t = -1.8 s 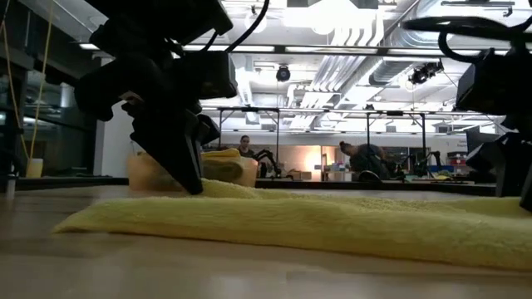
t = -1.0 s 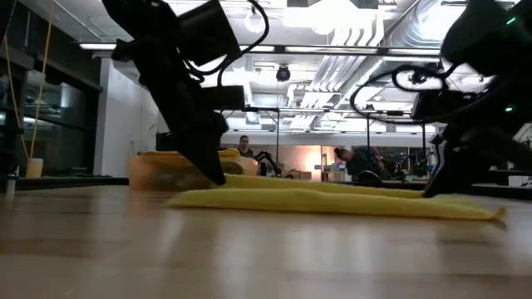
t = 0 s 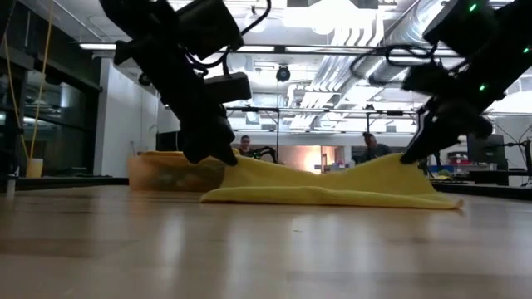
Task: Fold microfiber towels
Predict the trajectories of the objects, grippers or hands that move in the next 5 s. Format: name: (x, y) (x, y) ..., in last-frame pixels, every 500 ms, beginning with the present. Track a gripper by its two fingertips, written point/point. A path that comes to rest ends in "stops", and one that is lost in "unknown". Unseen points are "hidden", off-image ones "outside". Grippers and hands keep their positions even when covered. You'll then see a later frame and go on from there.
yellow microfiber towel: (329, 185) (334, 174) (352, 177) (357, 188) (359, 192) (361, 195) (363, 197) (354, 198) (337, 196) (320, 194) (320, 194)
robot's left gripper: (235, 163)/(235, 163) (230, 155)/(230, 155) (226, 164)/(226, 164) (223, 173)/(223, 173) (222, 178)/(220, 183) (196, 151)/(184, 163) (263, 146)/(262, 149) (253, 201)/(253, 202) (235, 204)/(236, 205) (233, 198)/(236, 204) (233, 191)/(237, 203)
robot's right gripper: (403, 162)/(403, 162) (427, 147)/(427, 147) (460, 149)/(460, 149) (482, 177)/(482, 177) (491, 189)/(482, 189) (508, 164)/(487, 160) (530, 173)/(515, 178) (521, 171)/(513, 179) (466, 191)/(475, 195) (419, 167)/(434, 179) (396, 189)/(419, 204)

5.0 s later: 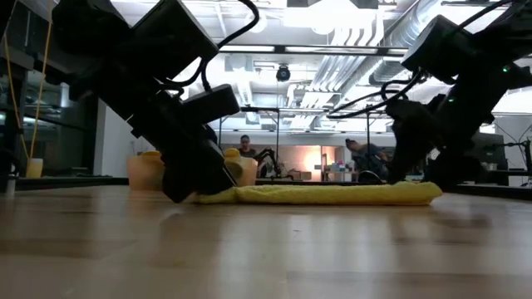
yellow microfiber towel: (320, 194) (322, 194) (403, 193) (390, 186) (378, 180) (363, 179) (352, 181) (344, 184) (340, 186) stops
robot's left gripper: (233, 191)/(237, 203) (244, 169)/(248, 181) (247, 100)/(253, 107) (275, 192)/(275, 194) (290, 201)/(290, 201) (290, 203)/(290, 203) (290, 204)/(290, 204) (289, 203)/(289, 203) (255, 185)/(255, 185) (251, 92)/(251, 92) outside
robot's right gripper: (396, 189)/(419, 204) (401, 197)/(415, 204) (462, 193)/(462, 194) (456, 155)/(456, 155) (398, 142)/(398, 142) (350, 150)/(350, 150) (327, 147)/(329, 150) (306, 117)/(320, 140) (368, 123)/(379, 134) (381, 156)/(397, 174) (369, 177)/(387, 195)

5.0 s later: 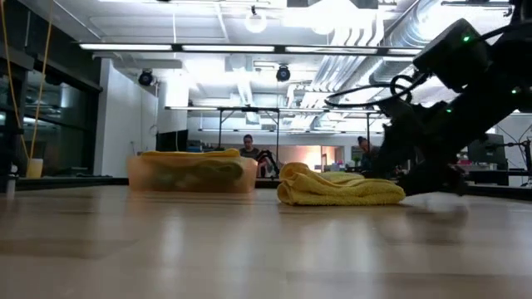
yellow microfiber towel: (340, 186) (328, 186) (306, 171) (254, 123) (221, 113) (224, 129) (227, 144) (228, 150) (228, 149) (228, 152) (229, 156)
robot's right gripper: (369, 177)/(387, 195) (344, 185)/(361, 201) (336, 168)/(336, 168) (260, 71)/(260, 71) (227, 94)/(227, 94) (242, 145)/(242, 145) (237, 158)/(237, 158) (231, 145)/(233, 139) (241, 121)/(242, 124) (228, 149)/(229, 149) (226, 116)/(226, 116)

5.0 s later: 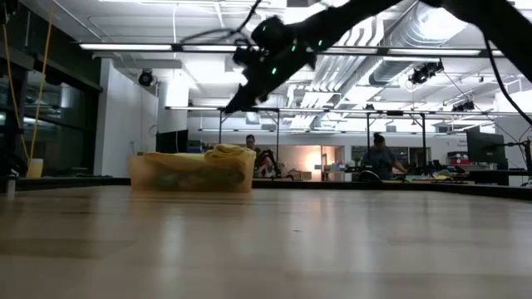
robot's left gripper: outside outside (187, 45)/(187, 45) (153, 40)/(153, 40) (142, 52)/(142, 52) (135, 69)/(135, 69) (134, 70)/(134, 70) (138, 82)/(138, 82) (140, 79)/(140, 79) (133, 64)/(133, 64) (127, 61)/(127, 61)
robot's right gripper: (226, 116)/(226, 116) (297, 102)/(297, 102) (358, 89)/(358, 89) (400, 45)/(400, 45) (424, 37)/(424, 37) (418, 50)/(418, 50) (418, 70)/(418, 70) stops

